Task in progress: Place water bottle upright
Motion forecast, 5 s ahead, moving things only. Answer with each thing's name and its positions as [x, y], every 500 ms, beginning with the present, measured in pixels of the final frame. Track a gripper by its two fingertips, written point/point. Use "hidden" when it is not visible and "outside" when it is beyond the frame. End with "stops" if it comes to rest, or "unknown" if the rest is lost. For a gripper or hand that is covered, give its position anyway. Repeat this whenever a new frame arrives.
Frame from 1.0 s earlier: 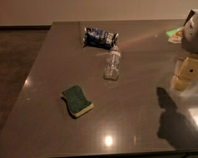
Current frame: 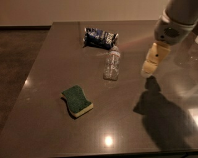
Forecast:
clear plastic water bottle: [112, 63] [112, 63] [112, 63] [112, 63] [112, 63] [112, 63] [112, 63] [114, 63] [118, 62] [123, 60] [128, 54]
robot gripper with yellow fingers: [145, 76]/[157, 35] [131, 69]/[151, 39] [116, 62]/[146, 43] [106, 58]/[141, 45] [102, 56]/[140, 47] [99, 58]/[137, 51] [98, 58]/[135, 53] [102, 58]/[133, 54] [109, 59]/[127, 56] [112, 56]/[127, 51] [115, 52]/[127, 44]

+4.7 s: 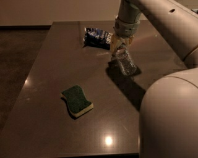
clear plastic water bottle: [125, 58] [130, 52] [131, 49] [131, 48] [131, 46] [131, 47] [131, 47] [131, 47] [132, 48] stops
robot gripper with yellow fingers: [113, 55]/[127, 48] [116, 50]/[126, 42] [118, 47]/[126, 39] [119, 46]/[126, 36] [120, 45]/[127, 33] [122, 45]/[128, 32] [123, 46]/[129, 32] [124, 46]/[131, 32] [124, 46]/[133, 32] [125, 47]/[135, 32] [125, 48]/[137, 32]

